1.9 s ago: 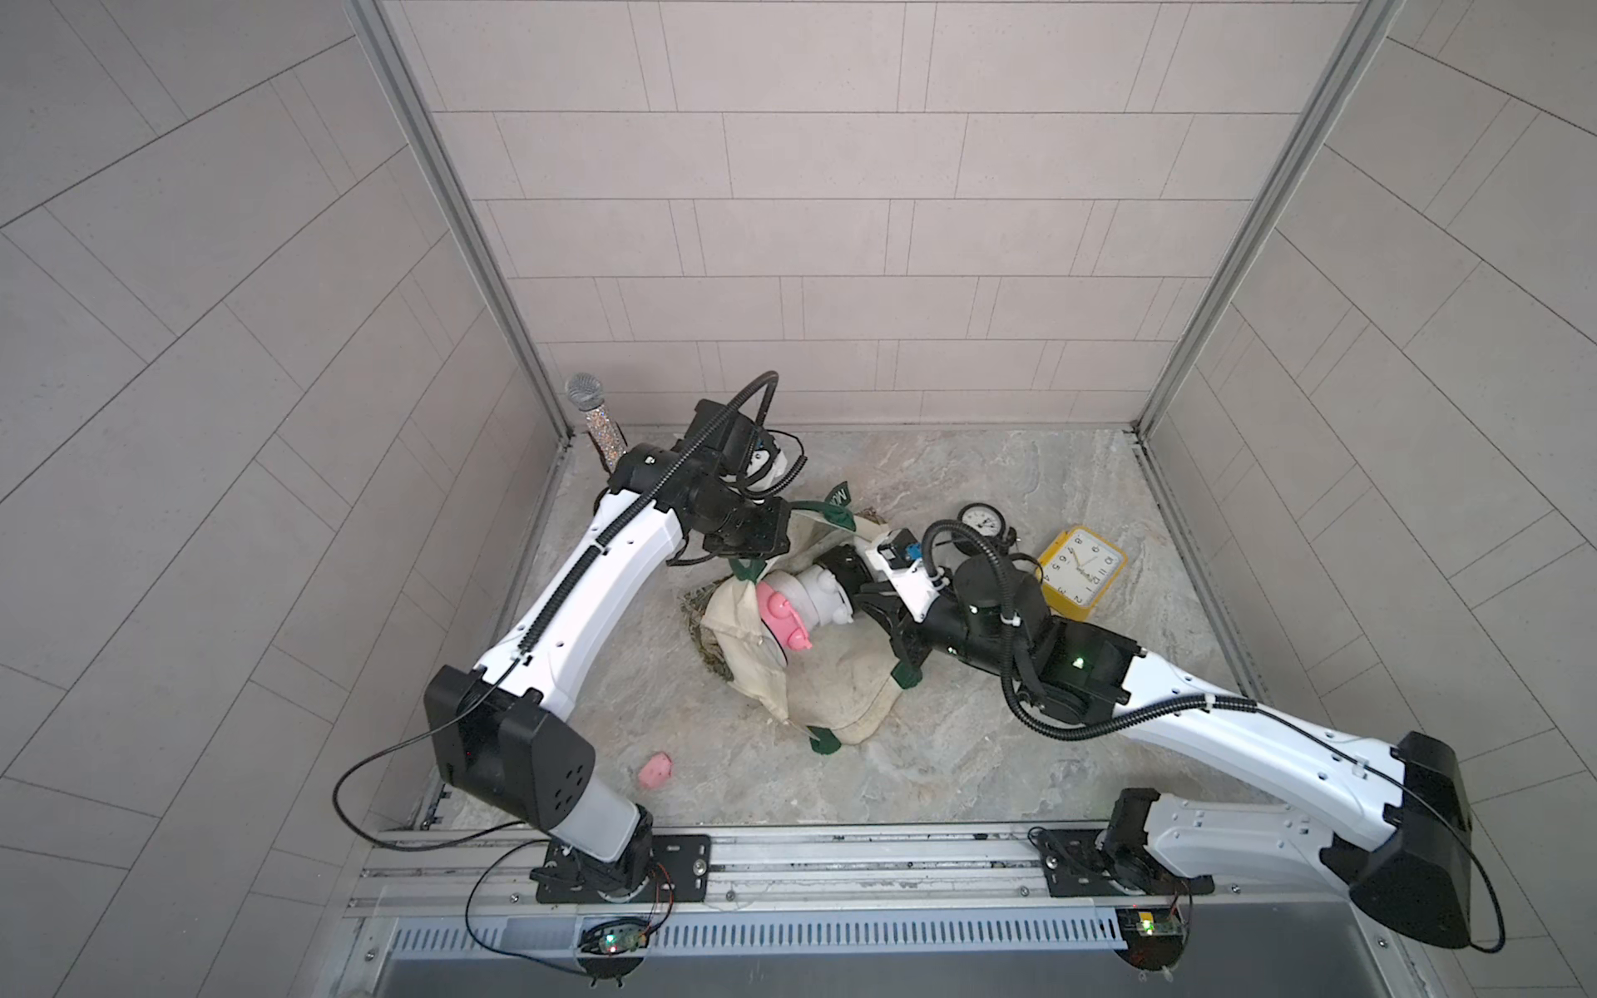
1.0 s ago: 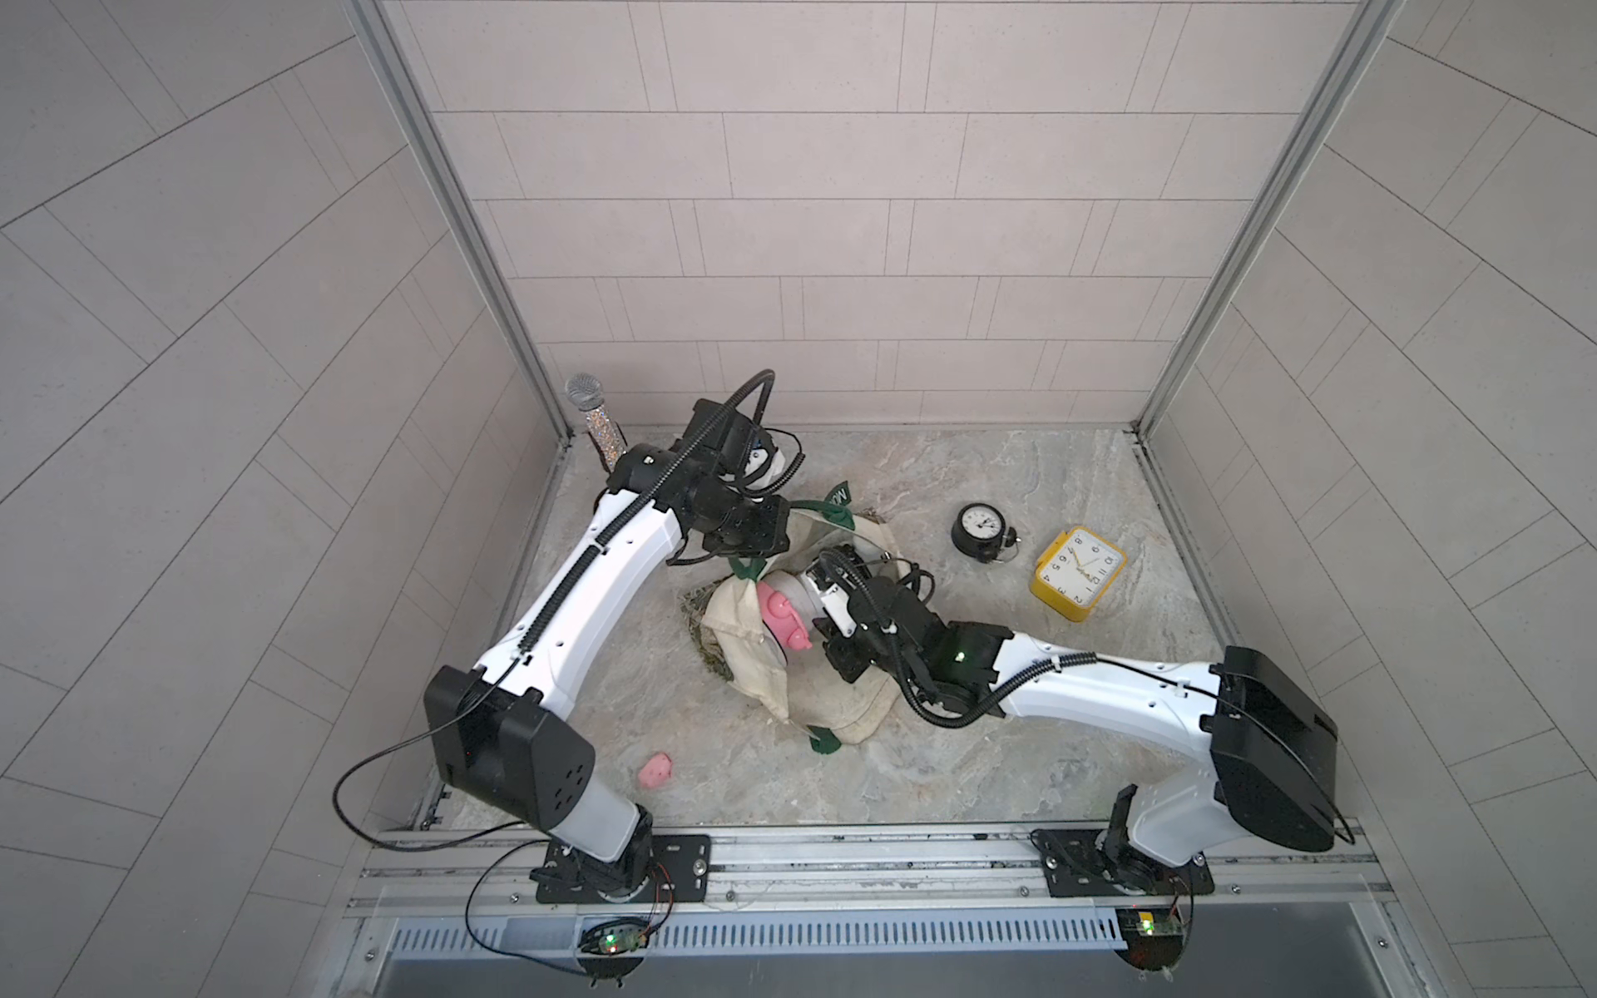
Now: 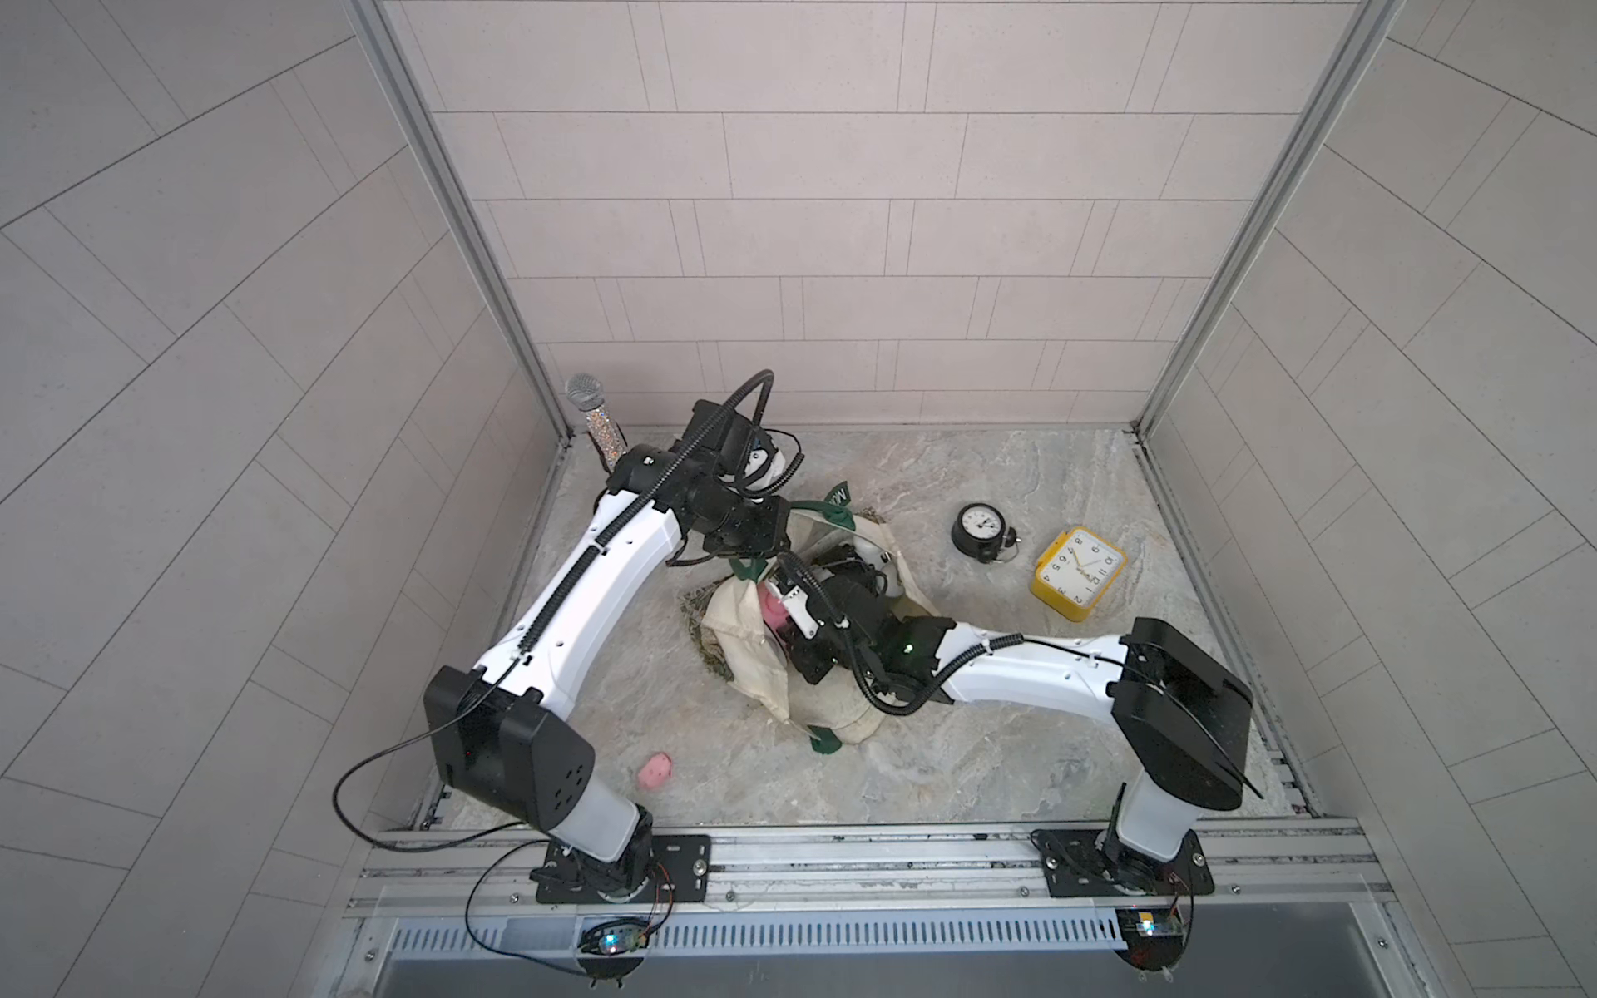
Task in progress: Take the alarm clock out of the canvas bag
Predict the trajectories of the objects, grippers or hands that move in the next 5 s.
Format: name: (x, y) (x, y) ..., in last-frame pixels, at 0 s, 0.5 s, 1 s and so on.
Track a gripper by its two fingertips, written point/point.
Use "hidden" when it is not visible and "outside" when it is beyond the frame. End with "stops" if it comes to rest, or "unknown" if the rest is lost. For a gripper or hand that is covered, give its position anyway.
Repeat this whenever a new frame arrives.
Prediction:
pink alarm clock: (781, 611) (783, 613) (783, 614) (786, 614) (794, 608) (853, 578) (924, 542) (996, 506) (999, 546) (1003, 586) (1014, 598)
right gripper: (779, 629)/(794, 601) (785, 623)/(798, 603) (790, 625)/(801, 608) (793, 626)/(803, 609) (811, 620)/(821, 605) (875, 595)/(883, 581) (949, 566)/(954, 552) (1023, 536)/(1026, 524) (1023, 571)/(1028, 560) (1023, 606)/(1031, 596) (1034, 620)/(1042, 610)

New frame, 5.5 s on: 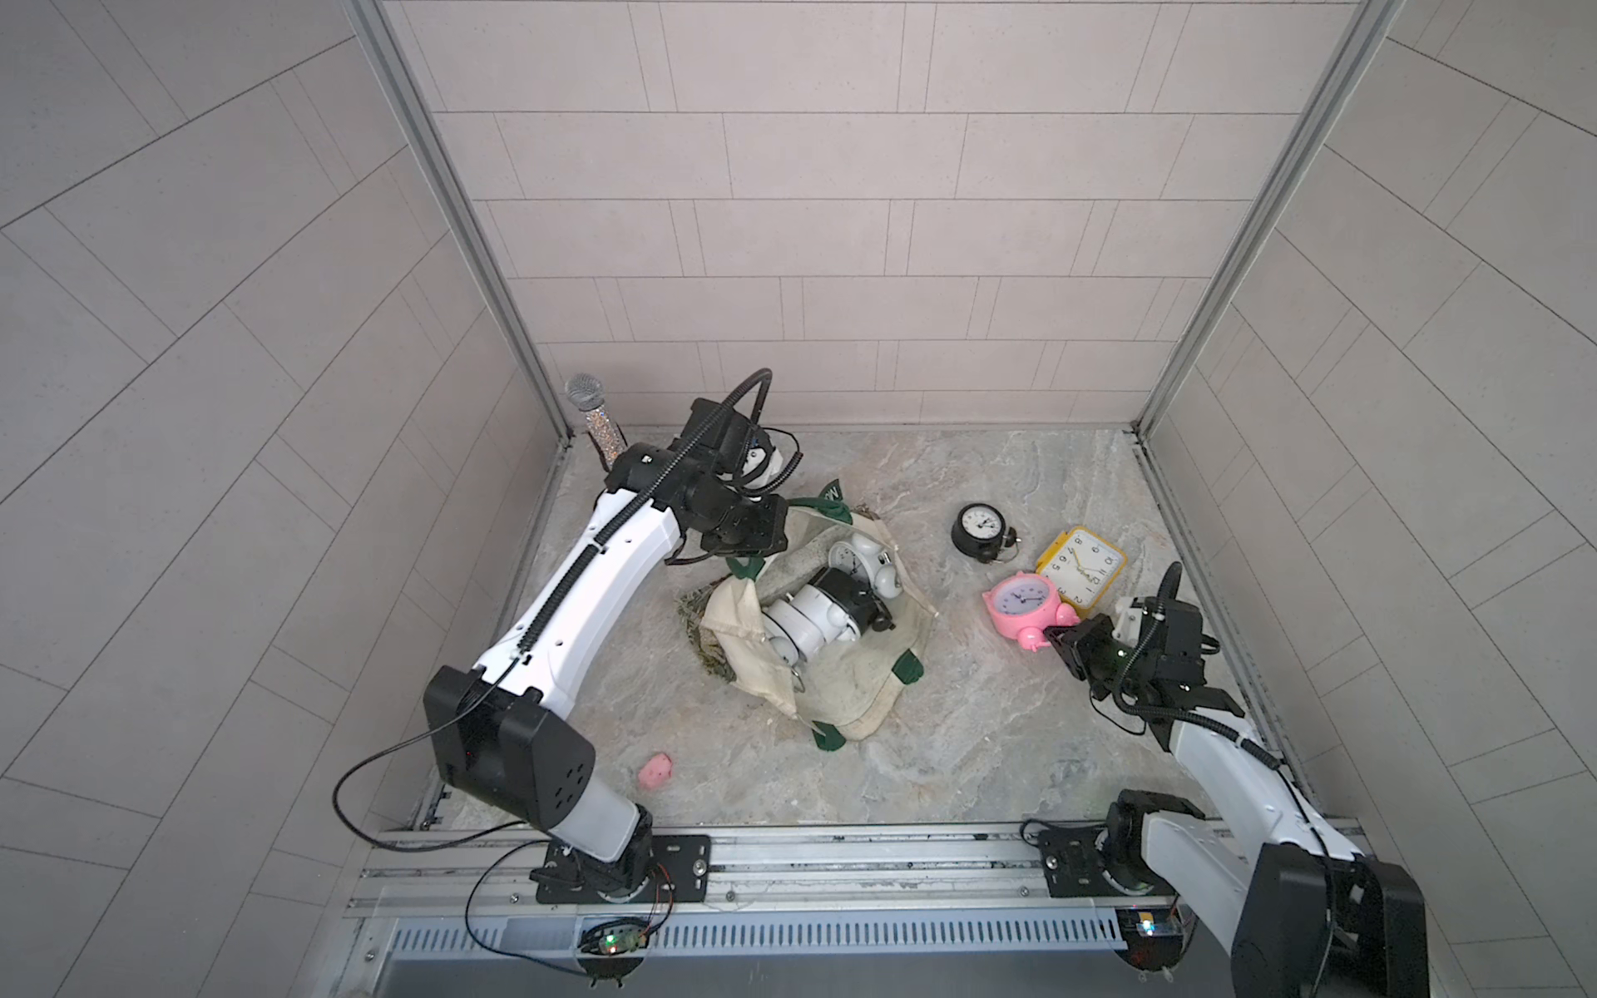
pink alarm clock: (1026, 609) (1013, 609) (1001, 609) stops
right gripper: (1046, 634)/(1053, 624) (1030, 639)/(1041, 628) (1014, 645)/(1028, 633) (1027, 625)/(1043, 614) (1046, 599)/(1064, 589) (1021, 556)/(1034, 548) (914, 602)/(936, 581) (864, 626)/(887, 601) (832, 637)/(854, 612) (801, 649)/(821, 624) (791, 645)/(814, 620)

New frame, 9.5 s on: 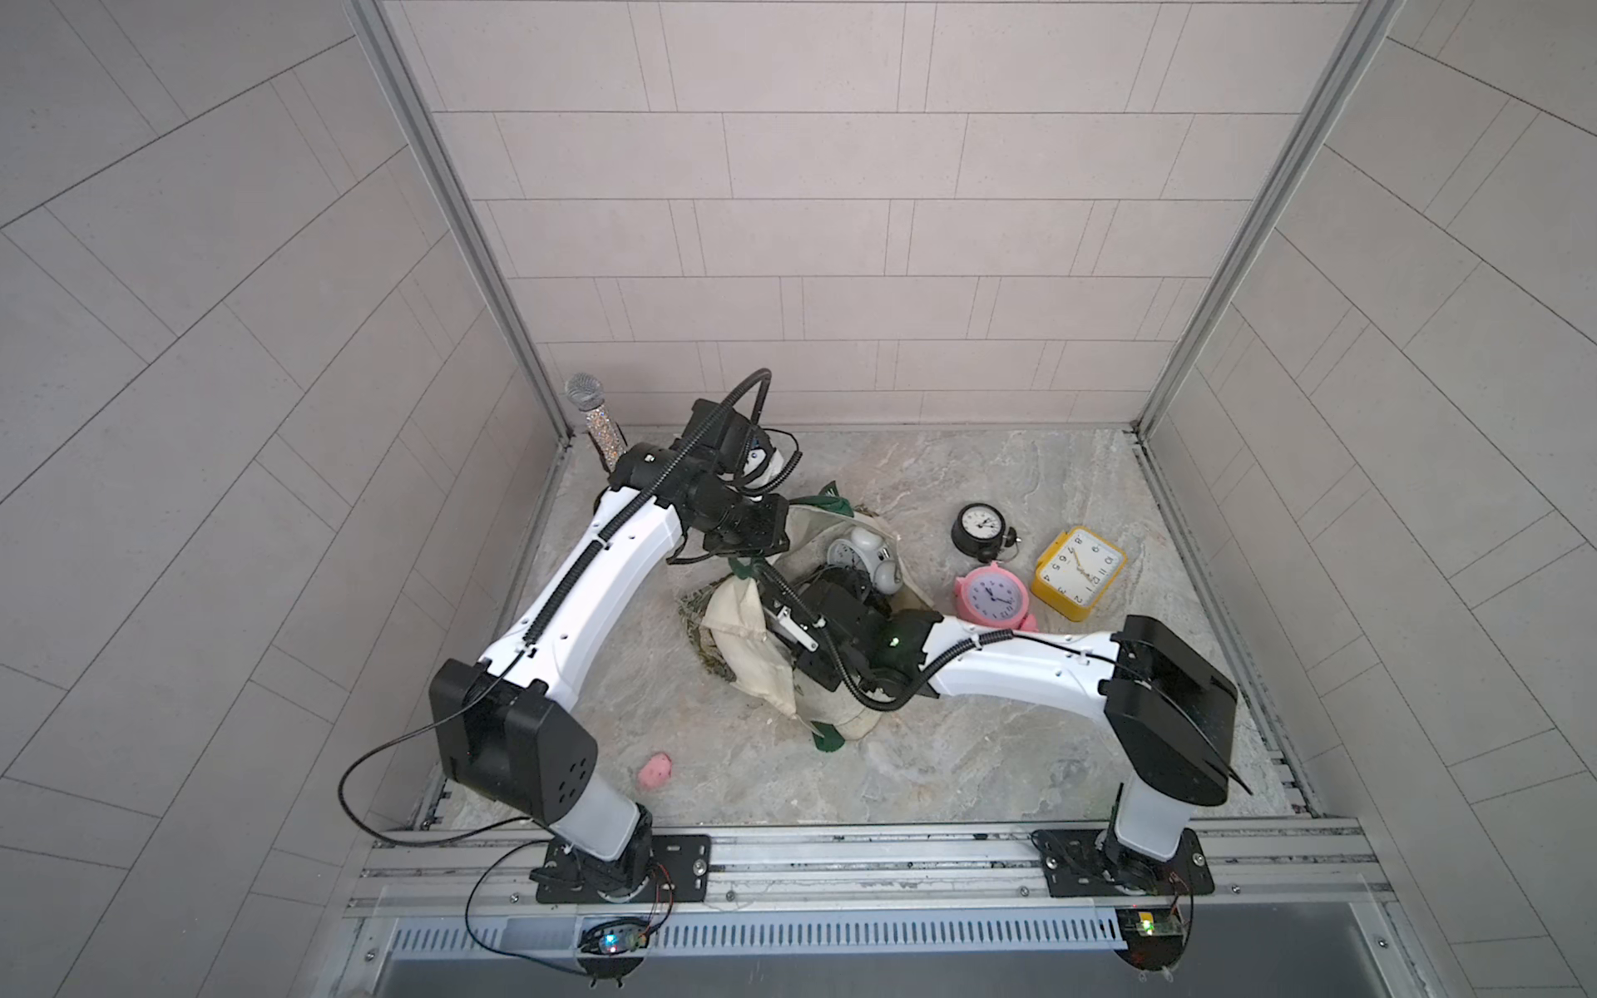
white square alarm clock: (791, 626) (803, 619) (835, 599) (917, 553) (999, 543) (1002, 600) (970, 657) (959, 672) (962, 664) stops
right gripper: (783, 636)/(803, 614) (801, 631)/(818, 609) (839, 611)/(855, 590) (918, 558)/(937, 547) (1001, 542)/(1019, 536) (1006, 594)/(1024, 592) (974, 648)/(991, 651) (959, 662)/(976, 668) (962, 657)/(979, 664) (968, 659)/(985, 666) (978, 660)/(995, 662)

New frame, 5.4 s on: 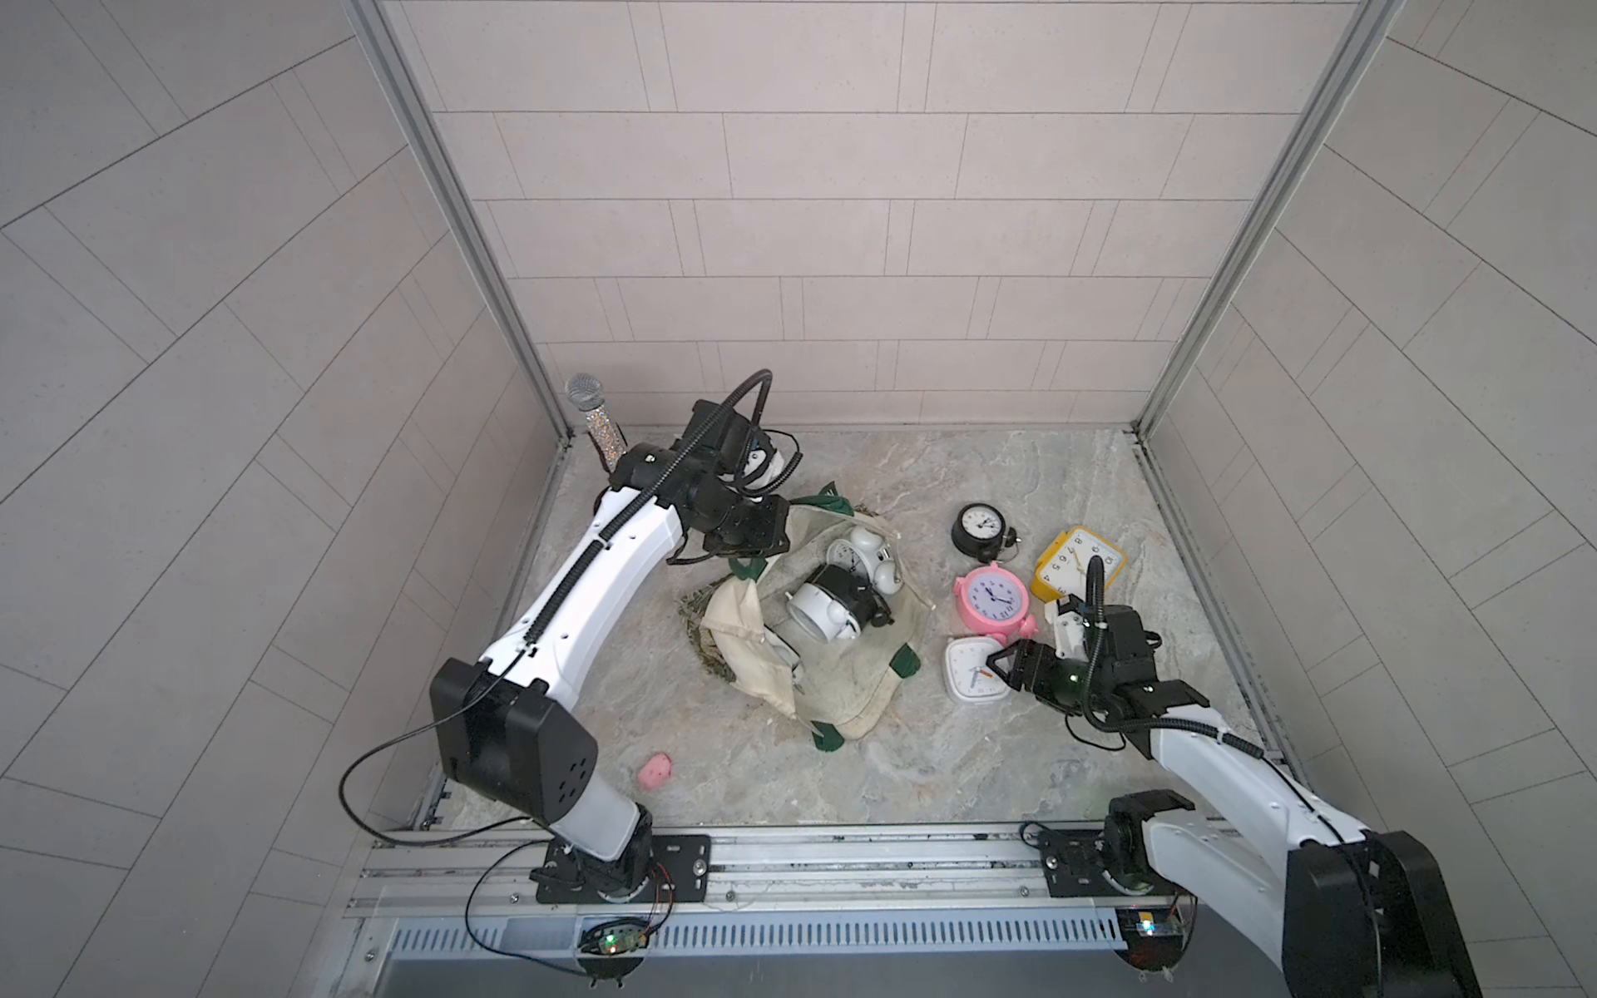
right gripper: (986, 661)/(1003, 659) (976, 635)/(993, 631) (921, 616)/(946, 601) (856, 628)/(879, 606) (820, 630)/(842, 605) (826, 621)/(849, 596) (842, 609)/(863, 584) (848, 603)/(868, 578) (839, 608)/(862, 581) stops

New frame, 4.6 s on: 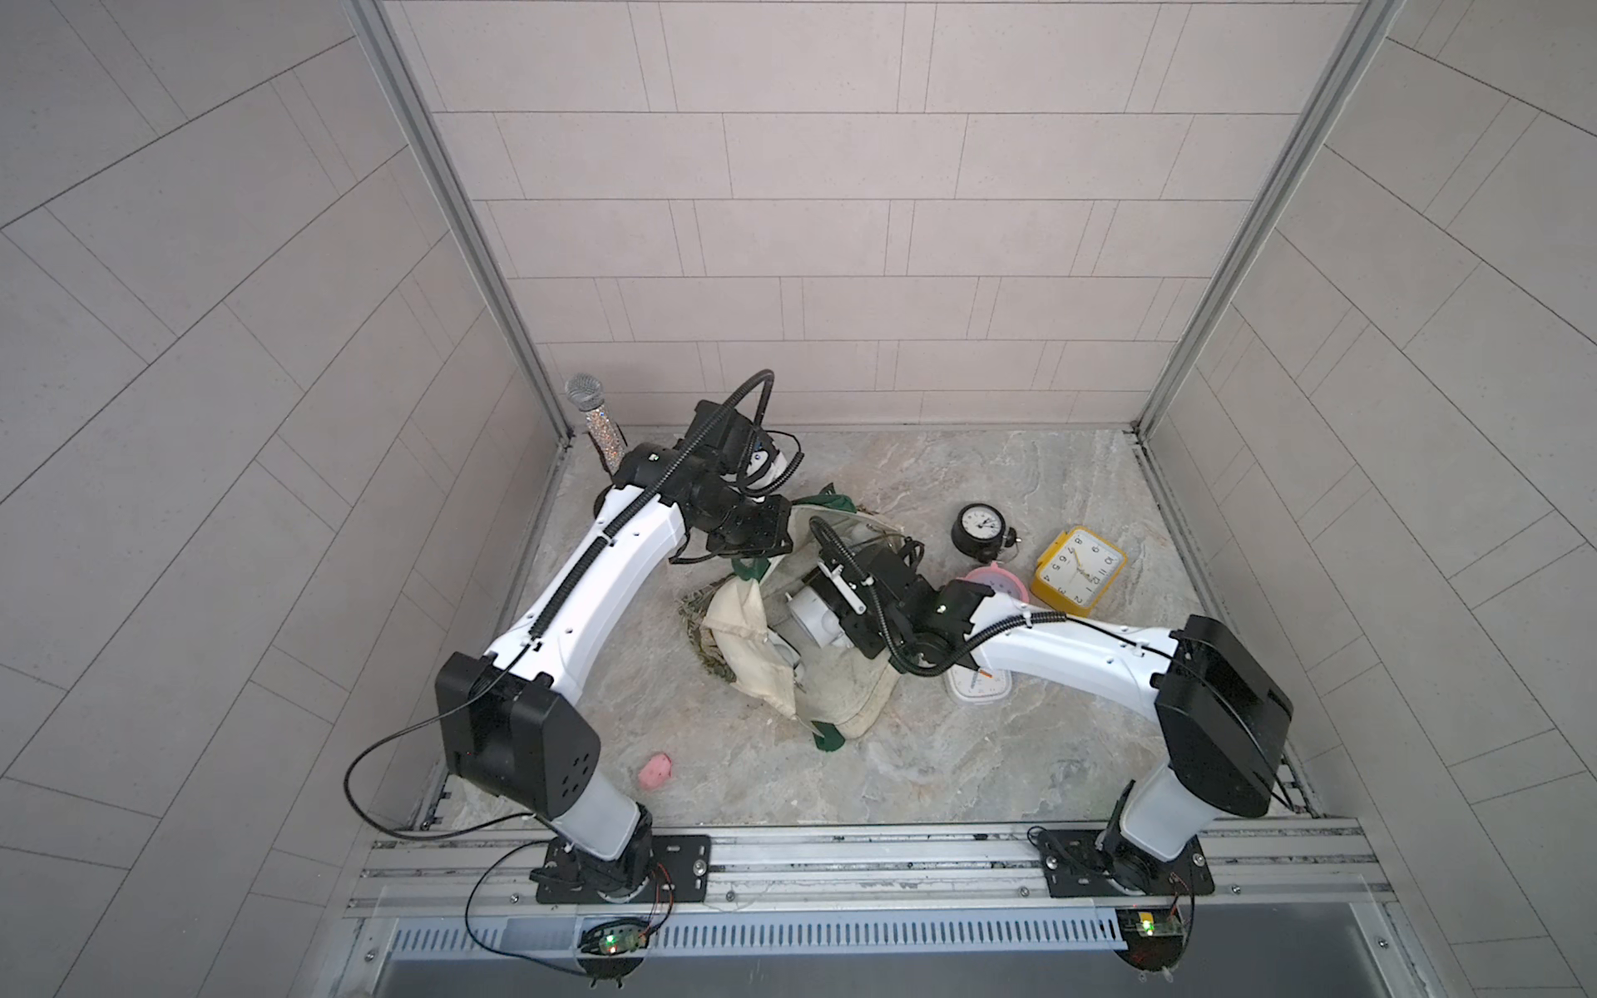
large black round alarm clock: (841, 596) (836, 591) (841, 576) (851, 574) (883, 554) (993, 487) (1085, 479) (1093, 549) (1103, 600) (1107, 619) (1088, 619)
right gripper: (836, 604)/(856, 581) (841, 599)/(856, 584) (856, 594)/(868, 579) (873, 591)/(883, 579) (916, 586)/(923, 569) (1028, 526)/(1038, 511) (1103, 531)/(1115, 519) (1101, 591)/(1115, 578) (1104, 633)/(1120, 621) (1107, 646)/(1125, 636) (1098, 646)/(1115, 634)

